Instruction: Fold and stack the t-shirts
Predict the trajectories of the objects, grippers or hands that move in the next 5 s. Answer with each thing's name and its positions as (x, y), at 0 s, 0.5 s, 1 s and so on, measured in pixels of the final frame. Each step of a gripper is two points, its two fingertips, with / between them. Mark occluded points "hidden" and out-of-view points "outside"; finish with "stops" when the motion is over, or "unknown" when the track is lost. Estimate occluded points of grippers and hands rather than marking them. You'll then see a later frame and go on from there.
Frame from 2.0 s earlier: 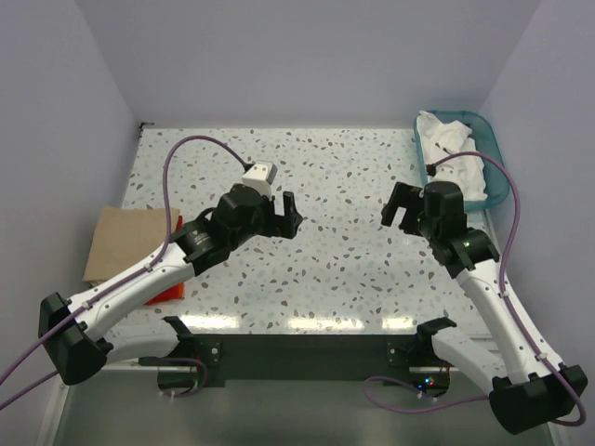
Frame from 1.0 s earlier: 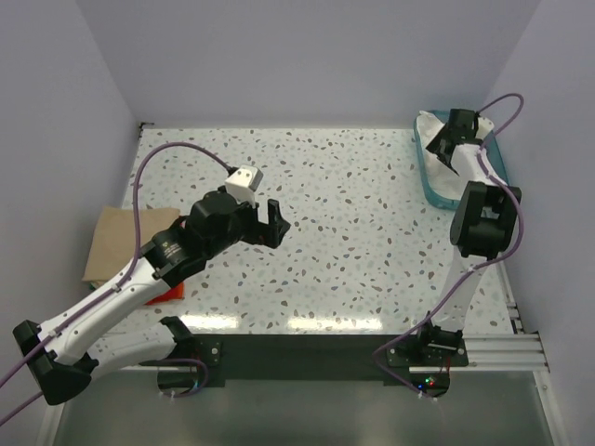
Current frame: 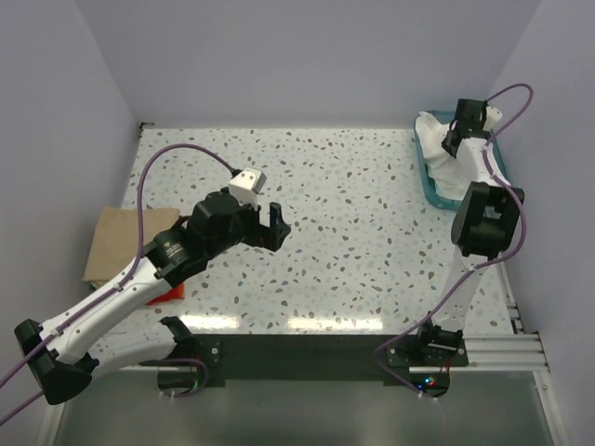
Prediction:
white t-shirt with black print: (452, 157) (452, 161) (440, 130) (411, 105) (373, 162) (353, 218) (354, 218) (344, 215) (319, 214) (314, 223) (313, 225)
robot's left gripper: (258, 216)/(289, 228) (259, 215)/(290, 227) (260, 215)/(291, 227) (257, 213)/(288, 224) (260, 214)/(291, 222) (273, 259)/(298, 261) (301, 249)/(325, 250) (297, 233)/(297, 233) (236, 214)/(242, 212) (224, 250)/(243, 241) (229, 271)/(243, 264)
robot's right gripper: (455, 150)/(456, 151) (459, 143)/(460, 145) (457, 67)/(459, 68) (444, 13)/(446, 14) (405, 60)/(421, 73) (391, 189)/(411, 202) (387, 226)/(406, 238) (379, 233)/(395, 243) (369, 233)/(370, 233) (377, 228)/(380, 229) (377, 231)/(381, 233)

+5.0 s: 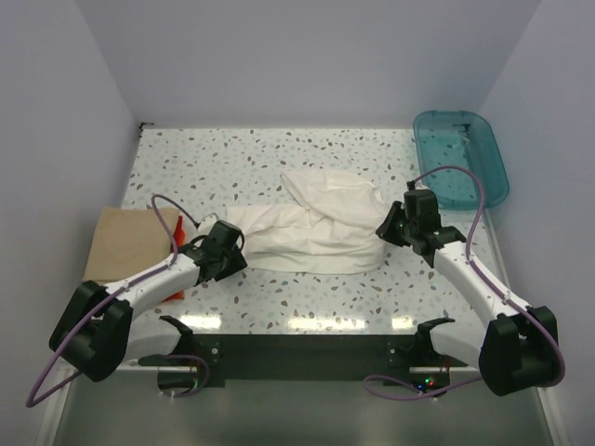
white t-shirt with black print: (313, 225) (313, 225) (312, 225) (308, 225) (309, 223) (305, 212) (296, 196) (299, 205) (301, 219) stops
robot's left gripper: (229, 270)/(242, 264) (234, 259)/(241, 256) (233, 253)/(233, 253) (208, 239)/(208, 239) (206, 229)/(206, 229) (196, 188)/(196, 188) (169, 155)/(169, 155) (185, 169)/(185, 169) (193, 192)/(193, 192) stops
robot's right gripper: (377, 231)/(381, 233) (377, 231)/(382, 233) (377, 233)/(386, 236) (378, 236)/(396, 243) (373, 244)/(396, 252) (383, 204)/(384, 204) (413, 160)/(413, 160) (394, 162)/(411, 169) (387, 235)/(404, 243) (376, 236)/(389, 244) (370, 235)/(382, 243)

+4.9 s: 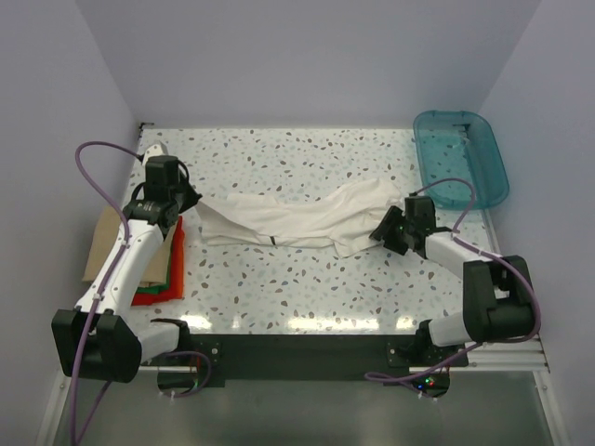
white t-shirt with black print: (301, 219) (301, 219) (301, 219) (302, 219) (302, 219) (304, 218) (314, 226) (316, 232) (316, 232) (316, 231) (321, 224)
robot's left gripper: (194, 194)/(194, 194) (194, 194)/(194, 194) (193, 193)/(193, 193) (195, 196)/(195, 196) (196, 199)/(196, 199) (192, 201)/(192, 201) (191, 213)/(191, 213) (192, 216)/(192, 216) (194, 216)/(194, 216) (194, 218)/(194, 218) (183, 208)/(183, 208)
robot's right gripper: (371, 235)/(383, 244) (375, 236)/(379, 238) (381, 235)/(389, 240) (387, 231)/(398, 236) (387, 237)/(387, 237) (397, 221)/(397, 221) (403, 240)/(410, 244) (389, 255)/(405, 265) (393, 245)/(405, 253) (392, 248)/(392, 248) (421, 195)/(421, 195)

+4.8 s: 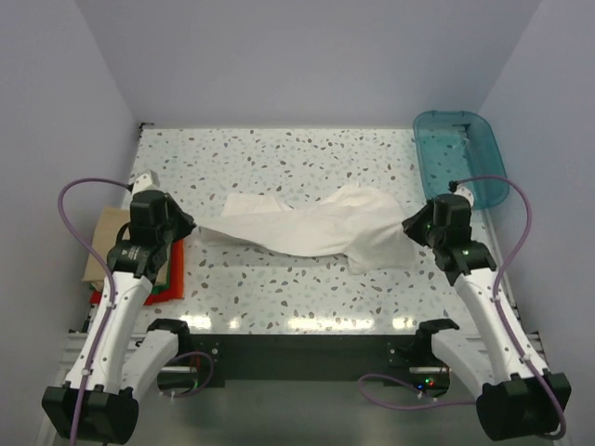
white t-shirt with black print: (315, 228) (332, 216) (326, 227) (295, 168) (293, 125) (304, 167) (305, 195) (305, 199) stops
robot's left gripper: (190, 218)/(190, 218) (156, 180)/(156, 180) (134, 131)/(134, 131) (176, 78)/(176, 78) (143, 59)/(143, 59) (191, 201)/(191, 201) (189, 233)/(189, 233) (189, 239)/(189, 239) stops
robot's right gripper: (405, 222)/(405, 222) (482, 162)/(482, 162) (498, 132)/(498, 132) (401, 86)/(401, 86) (422, 53)/(422, 53) (395, 212)/(395, 212) (399, 234)/(407, 241) (397, 250)/(409, 260) (379, 277)/(391, 284) (378, 284)/(390, 291) (384, 287)/(384, 288)

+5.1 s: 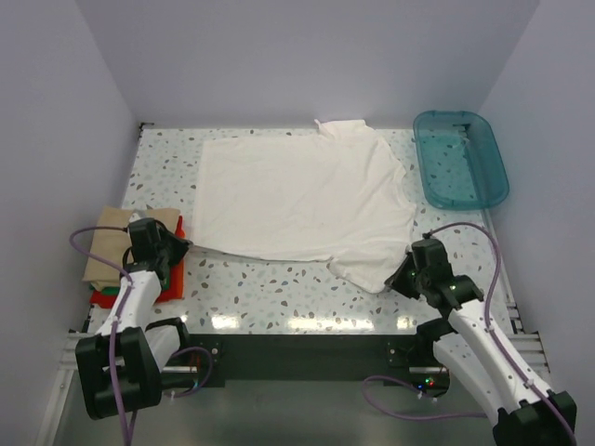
white t-shirt with black print: (305, 200) (304, 198) (304, 196) (303, 190) (303, 184) stops
robot's left gripper: (189, 243)/(189, 243) (190, 252)/(190, 252) (190, 239)/(190, 239) (196, 216)/(196, 216) (195, 202)/(195, 202) (196, 204)/(196, 204) (195, 198)/(195, 198) (194, 193)/(194, 193) (195, 192)/(196, 190) (189, 191)/(199, 178) (201, 209)/(211, 197)
robot's right gripper: (387, 282)/(387, 282) (401, 272)/(401, 272) (391, 231)/(391, 231) (391, 197)/(391, 197) (391, 179)/(392, 179) (397, 165)/(397, 165) (399, 155)/(400, 155) (403, 157)/(403, 157) (394, 161)/(396, 163) (379, 164)/(389, 171) (353, 192)/(364, 198)

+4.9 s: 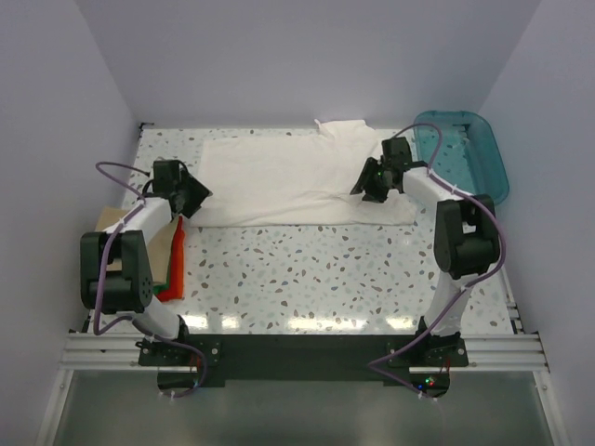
robot's left gripper: (200, 205)/(210, 193) (201, 209)/(211, 197) (201, 209)/(211, 197) (201, 209)/(211, 197) (202, 209)/(211, 197) (193, 215)/(204, 203) (190, 229)/(199, 217) (191, 231)/(198, 221) (193, 228)/(196, 225) (195, 224)/(195, 224) (189, 218)/(189, 218)
robot's right gripper: (353, 192)/(363, 198) (353, 195)/(364, 201) (355, 198)/(358, 199) (352, 181)/(352, 181) (341, 167)/(346, 170) (351, 174)/(364, 182) (385, 201)/(397, 210) (400, 209)/(411, 219) (404, 214)/(415, 224) (408, 220)/(408, 220) (419, 214)/(420, 214)

